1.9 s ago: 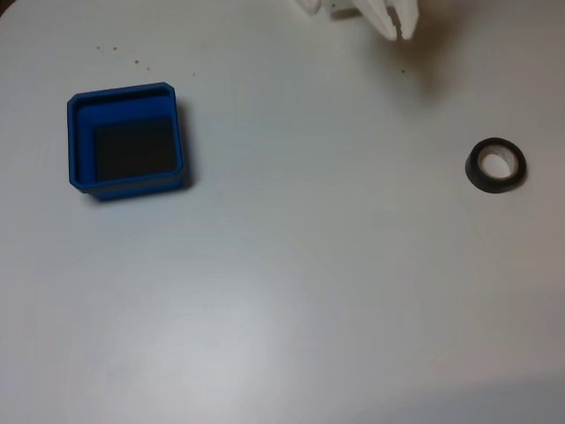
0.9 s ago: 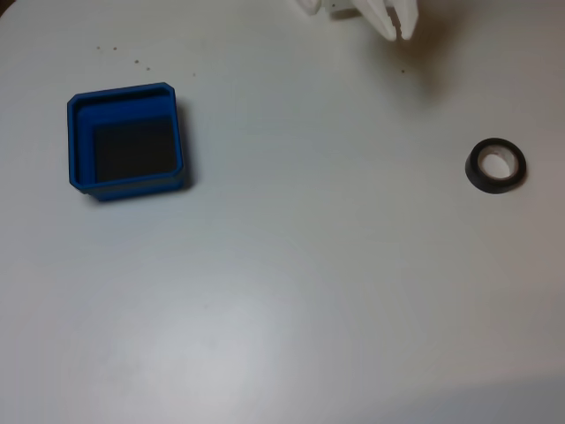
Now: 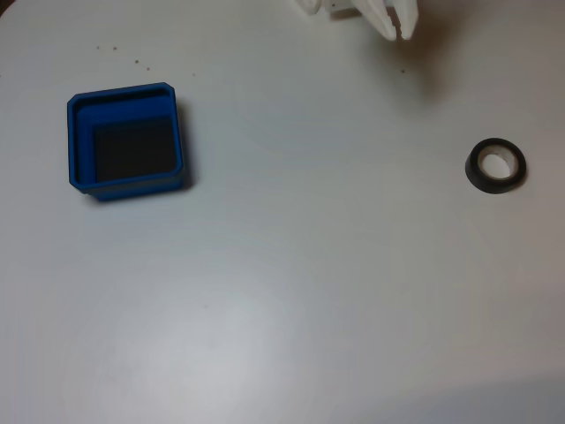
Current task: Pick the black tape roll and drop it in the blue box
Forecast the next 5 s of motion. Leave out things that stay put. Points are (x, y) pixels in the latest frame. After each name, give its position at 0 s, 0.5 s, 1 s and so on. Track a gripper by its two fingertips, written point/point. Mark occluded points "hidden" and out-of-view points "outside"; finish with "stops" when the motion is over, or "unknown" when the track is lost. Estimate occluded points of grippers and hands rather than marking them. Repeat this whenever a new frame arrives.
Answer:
white gripper: (393, 39)/(406, 38) (393, 39)/(406, 38) (393, 39)/(406, 38) (423, 34)/(434, 31) (422, 51)/(433, 49) (430, 87)/(440, 82) (447, 121)/(456, 115) (461, 136)/(469, 128) (470, 136)/(478, 127) (469, 139)/(477, 131) (468, 150)/(478, 140)

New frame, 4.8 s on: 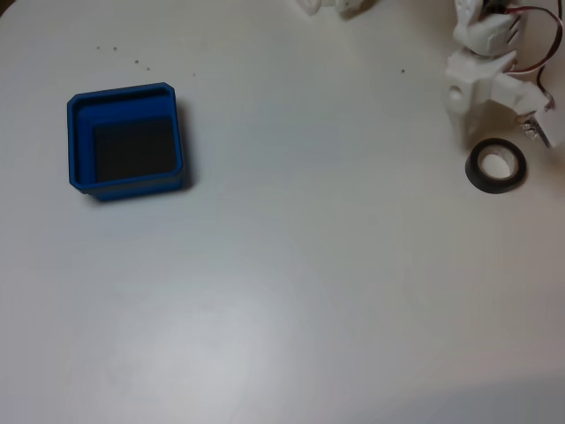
black tape roll: (496, 165) (496, 165) (496, 165) (495, 165) (491, 165) (484, 165) (470, 173) (451, 188) (451, 188) (451, 188) (448, 184)
white gripper: (463, 146)/(471, 137) (474, 157)/(487, 145) (481, 169)/(497, 154) (469, 181)/(487, 166) (461, 186)/(478, 171) (457, 187)/(473, 172) (433, 192)/(449, 180) (393, 201)/(407, 193) (404, 198)/(418, 190) (426, 191)/(443, 182) (421, 193)/(441, 182)

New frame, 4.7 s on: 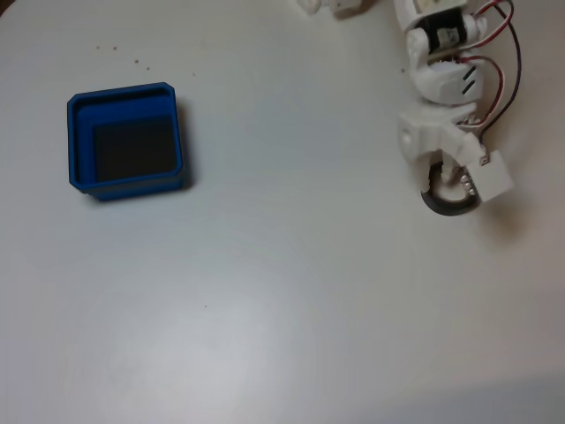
black tape roll: (451, 188) (446, 182) (445, 179) (443, 178) (440, 178) (404, 177) (322, 169) (192, 138) (140, 106) (143, 117) (145, 129)
white gripper: (426, 191)/(446, 180) (418, 194)/(438, 184) (418, 194)/(435, 184) (417, 193)/(432, 184) (416, 190)/(430, 182) (376, 183)/(392, 177) (290, 167)/(306, 164) (161, 121)/(175, 129) (114, 84)/(127, 95) (118, 95)/(130, 105) (119, 107)/(132, 116)

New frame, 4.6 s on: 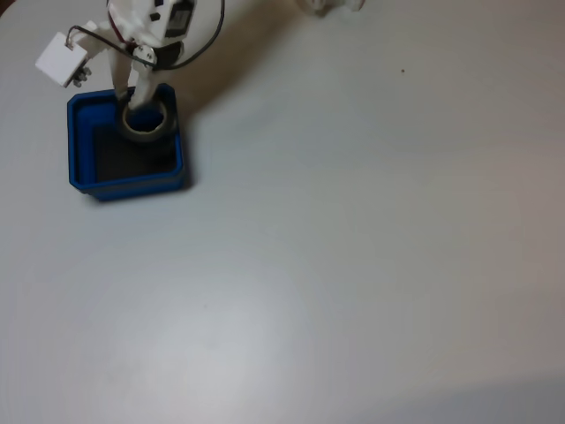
black tape roll: (146, 121) (145, 131) (143, 142) stops
white gripper: (120, 100)/(132, 109) (119, 109)/(132, 117) (119, 117)/(131, 126) (120, 124)/(137, 135) (124, 129)/(148, 145) (127, 131)/(158, 152) (126, 120)/(146, 133) (191, 140)/(207, 145) (303, 183)/(320, 181) (403, 182)/(416, 178) (403, 181)/(416, 177)

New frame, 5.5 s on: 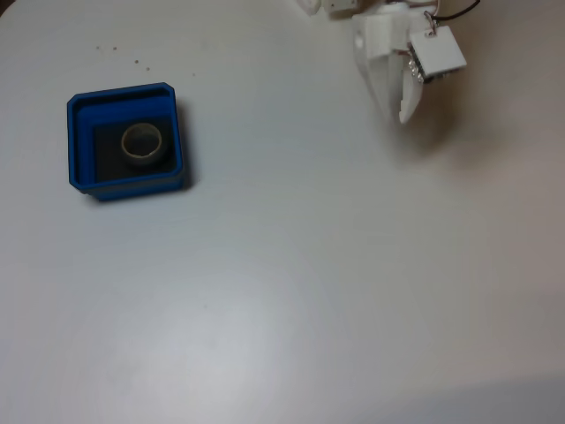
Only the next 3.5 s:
white gripper: (389, 125)/(403, 122) (378, 104)/(392, 102) (366, 84)/(380, 81) (363, 89)/(377, 87) (365, 87)/(379, 85) (368, 73)/(382, 72) (371, 61)/(386, 60) (373, 56)/(388, 55)

